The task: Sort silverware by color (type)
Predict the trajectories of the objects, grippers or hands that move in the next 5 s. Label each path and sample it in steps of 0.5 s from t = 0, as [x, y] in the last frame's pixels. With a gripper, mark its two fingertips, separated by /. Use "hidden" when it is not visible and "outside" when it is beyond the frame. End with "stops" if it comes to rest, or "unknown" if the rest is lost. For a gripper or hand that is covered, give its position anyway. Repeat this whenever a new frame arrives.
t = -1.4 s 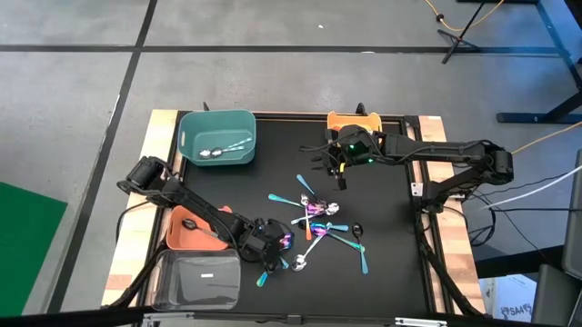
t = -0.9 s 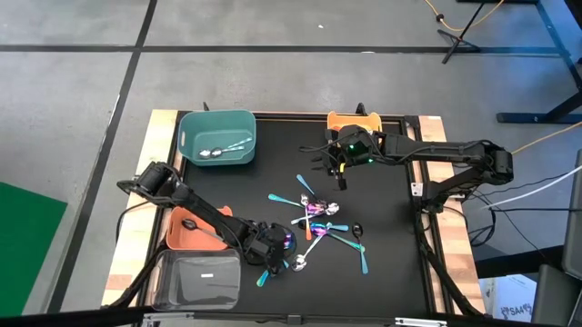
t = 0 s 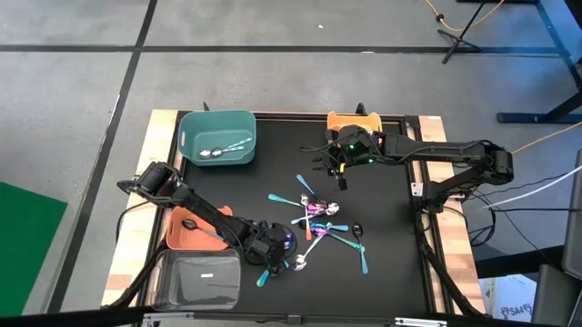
iridescent purple spoon with teal handle: [275, 260] [275, 256] [275, 253] [275, 250] [272, 240] [270, 231] [236, 251] [198, 272] [188, 278] [193, 278] hidden
robot's left gripper: [282, 250]/[284, 254] [284, 250]/[284, 251] [284, 250]/[284, 250] [284, 246]/[284, 247] [289, 237]/[289, 237] [283, 229]/[283, 229] [246, 251]/[246, 251] [207, 276]/[207, 276] [190, 282]/[190, 283] [204, 280]/[204, 281] [209, 278]/[209, 279]
robot's right gripper: [312, 169]/[311, 163] [312, 169]/[311, 163] [312, 169]/[312, 163] [312, 169]/[312, 163] [314, 163]/[314, 157] [325, 148]/[326, 142] stops

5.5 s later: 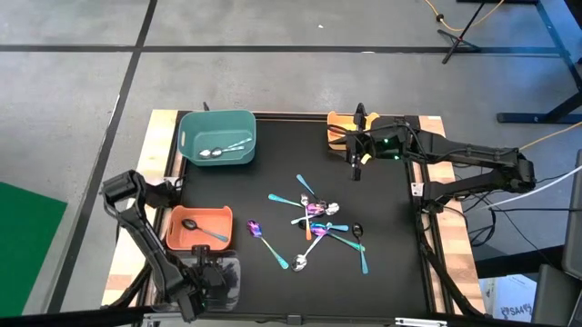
robot's left gripper: [212, 274]/[212, 275] [214, 273]/[214, 273] [214, 270]/[213, 275] [211, 275]/[211, 282] [206, 271]/[205, 279] [223, 272]/[225, 280] [253, 242]/[259, 246] [271, 226]/[278, 228] [274, 236]/[281, 235] [271, 250]/[278, 250] [266, 248]/[272, 248]

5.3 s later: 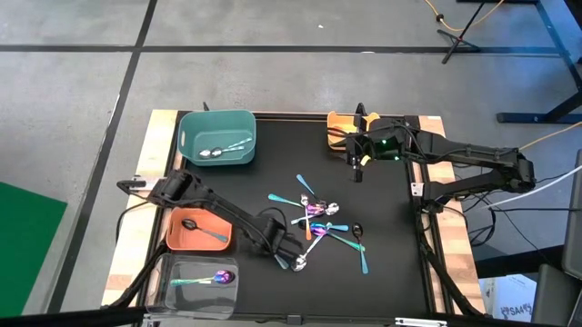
iridescent purple spoon with teal handle: [267, 243] [267, 243] [267, 244] [268, 244] [275, 239] [283, 231] [286, 223] [274, 219] [240, 221] [210, 230] [198, 264]
robot's left gripper: [264, 247]/[271, 247] [263, 243]/[269, 243] [264, 241]/[268, 241] [267, 239]/[267, 239] [277, 235]/[277, 235] [290, 229]/[290, 230] [300, 224]/[300, 224] [282, 222]/[282, 223] [261, 223]/[261, 223] [206, 232]/[206, 232] [189, 278]/[189, 278]
robot's right gripper: [330, 153]/[331, 147] [330, 153]/[331, 147] [330, 153]/[331, 147] [330, 153]/[331, 147] [330, 153]/[331, 147] [334, 158]/[335, 152] [343, 161]/[343, 155] stops

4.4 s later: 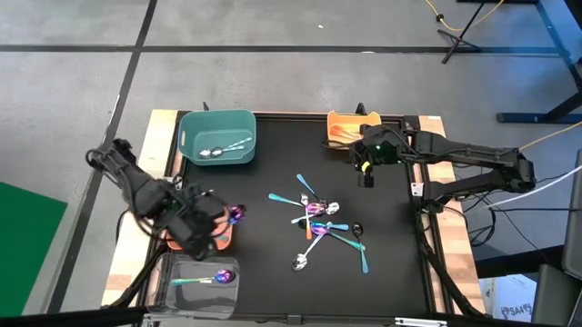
iridescent purple spoon with teal handle: [213, 223] [201, 257] [195, 276] [198, 270] [201, 264] [204, 260] [203, 262] stops
robot's left gripper: [216, 226]/[216, 227] [187, 273]/[187, 274] [197, 272]/[197, 273] [200, 269]/[200, 270] [202, 267]/[202, 267] [202, 265]/[201, 269] [202, 265]/[201, 271] [204, 277]/[203, 283] [218, 267]/[217, 274] [249, 227]/[248, 233] [264, 195]/[263, 201]
robot's right gripper: [344, 162]/[344, 156] [344, 162]/[344, 156] [344, 162]/[344, 156] [344, 162]/[344, 156] [344, 162]/[344, 156] [344, 162]/[344, 156] [344, 162]/[344, 156] [344, 162]/[344, 156] [343, 162]/[345, 156] [343, 170]/[345, 166] [351, 209]/[354, 205]

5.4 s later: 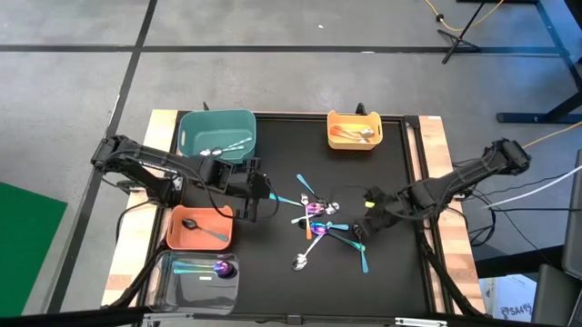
black spoon with blue handle: [360, 247] [360, 247] [360, 247] [360, 247] [360, 247] hidden [359, 247] [333, 229] [307, 211] [290, 201] [272, 191]
robot's left gripper: [266, 189]/[265, 195] [266, 189]/[265, 195] [266, 189]/[265, 195] [266, 189]/[265, 195] [266, 189]/[265, 195] [264, 189]/[263, 195] [240, 178]/[239, 185] [222, 175]/[222, 181] [216, 171]/[216, 177] [218, 167]/[218, 173] [230, 168]/[230, 174]
robot's right gripper: [362, 226]/[366, 223] [360, 234]/[364, 231] [359, 240]/[364, 237] [357, 240]/[361, 237] [357, 241]/[361, 238] [359, 239]/[359, 239] [358, 242]/[358, 242] [334, 233]/[334, 233] [284, 211]/[284, 211] [258, 184]/[258, 184] [253, 165]/[253, 165]

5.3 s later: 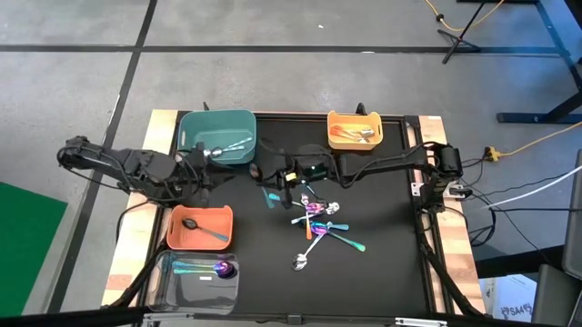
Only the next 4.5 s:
black spoon with blue handle: [262, 184] [270, 200] [251, 211] [224, 218] [217, 221] [217, 222] [218, 222] [216, 223] [205, 231] [204, 231]
robot's left gripper: [235, 170]/[236, 176] [239, 171]/[240, 181] [227, 159]/[229, 169] [209, 142]/[211, 152] stops
robot's right gripper: [257, 183]/[257, 183] [266, 199]/[266, 199] [247, 209]/[247, 209] [218, 218]/[218, 218] [212, 219]/[212, 219] [213, 220]/[213, 220] [215, 220]/[215, 220] [215, 221]/[215, 220] [215, 222]/[214, 218] [208, 218]/[207, 213]

